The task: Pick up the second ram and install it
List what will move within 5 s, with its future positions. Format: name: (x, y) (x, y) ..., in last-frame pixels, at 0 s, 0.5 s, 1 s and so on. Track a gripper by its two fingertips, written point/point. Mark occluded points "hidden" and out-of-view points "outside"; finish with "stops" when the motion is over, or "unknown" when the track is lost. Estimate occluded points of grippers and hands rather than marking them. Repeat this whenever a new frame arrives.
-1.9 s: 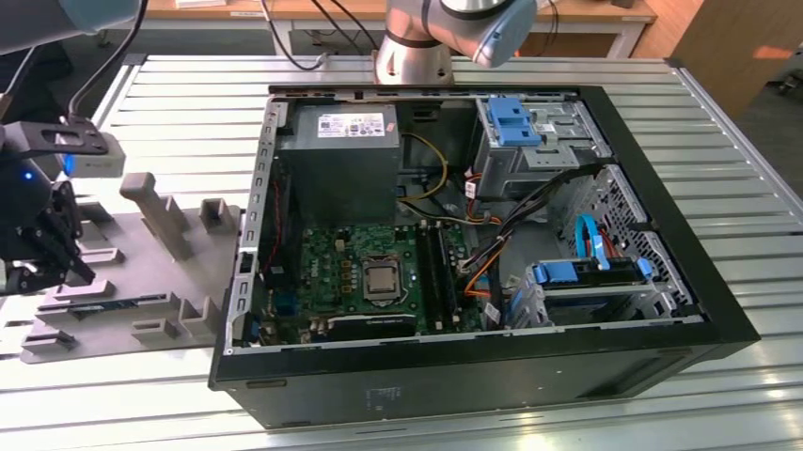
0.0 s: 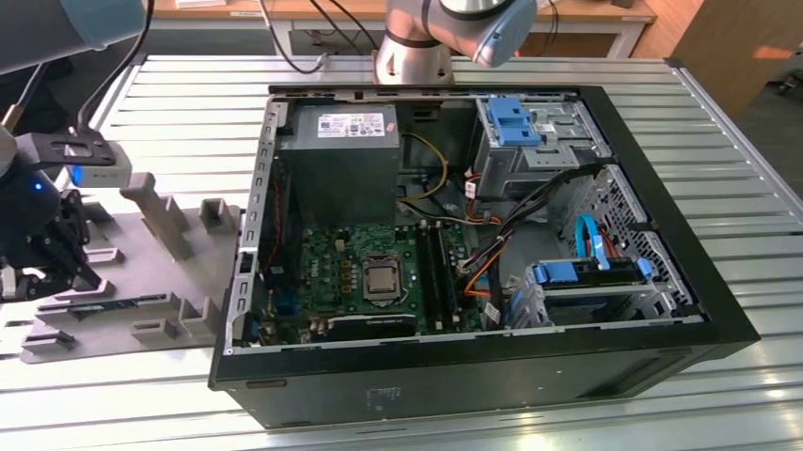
gripper: (100, 297)/(100, 298) (102, 299)/(102, 299) (103, 300)/(103, 300) (105, 301)/(105, 302) (106, 302)/(106, 303) (105, 303)/(105, 304) (104, 304)/(104, 305) (104, 305)/(103, 306) (103, 305)/(103, 306) (104, 303)/(102, 309) (106, 295)/(100, 316)

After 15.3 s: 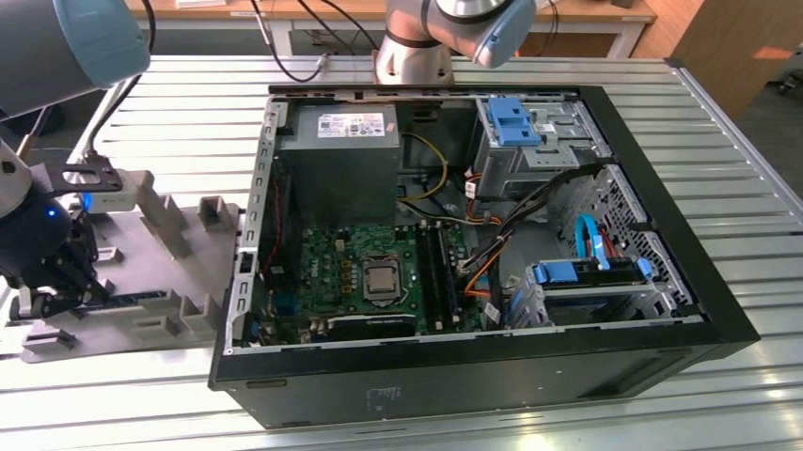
RAM stick: (103, 302) (99, 300) (94, 296) (88, 290) (82, 284) (73, 278) (64, 269) (53, 258) (38, 246) (28, 234) (20, 222)
gripper: (109, 310)/(108, 311) (108, 309)/(107, 311) (103, 306)/(103, 307) (97, 301)/(97, 302) (89, 294)/(88, 296) (79, 287)/(79, 288) (67, 277)/(67, 279) (54, 267)/(54, 268) (42, 256)/(41, 258) (28, 245)/(27, 246) (12, 232)/(12, 233)

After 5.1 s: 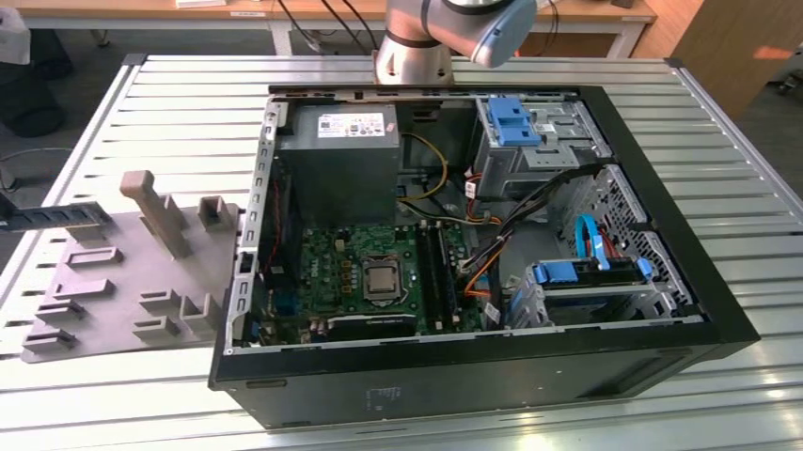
RAM stick: (19, 219) (2, 207) (0, 202) (0, 202) (0, 203) (0, 203) (9, 202) (20, 200) (26, 198) (33, 196) (39, 194)
gripper: (9, 229)/(9, 231) outside outside outside outside outside (4, 212)/(3, 214) (25, 211)/(24, 212) (45, 210)/(44, 211) (48, 208)/(48, 209) (43, 203)/(42, 204)

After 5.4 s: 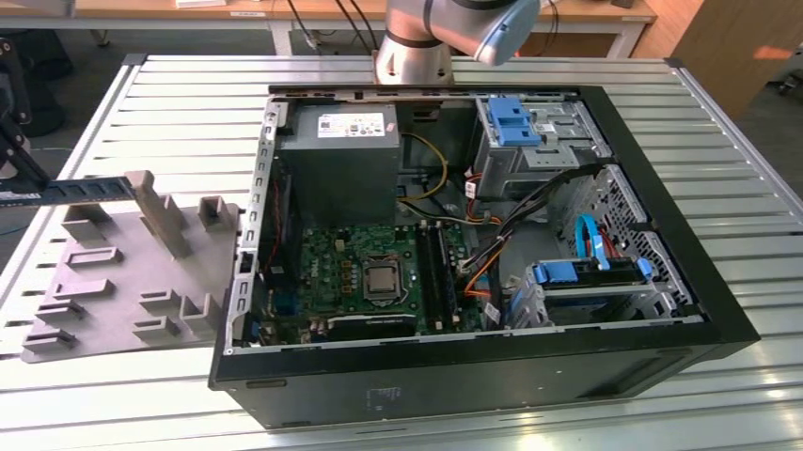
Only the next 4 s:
RAM stick: (44, 193) (50, 193) (67, 192) (85, 191) (106, 190) (128, 189) (151, 188) (173, 188) (187, 188)
gripper: (43, 202)/(42, 204) (47, 202)/(46, 203) (63, 201)/(63, 202) (83, 200)/(82, 201) (105, 198)/(104, 200) (127, 197)/(127, 198) (150, 195)/(150, 197) (173, 194)/(173, 195) (196, 193)/(195, 194)

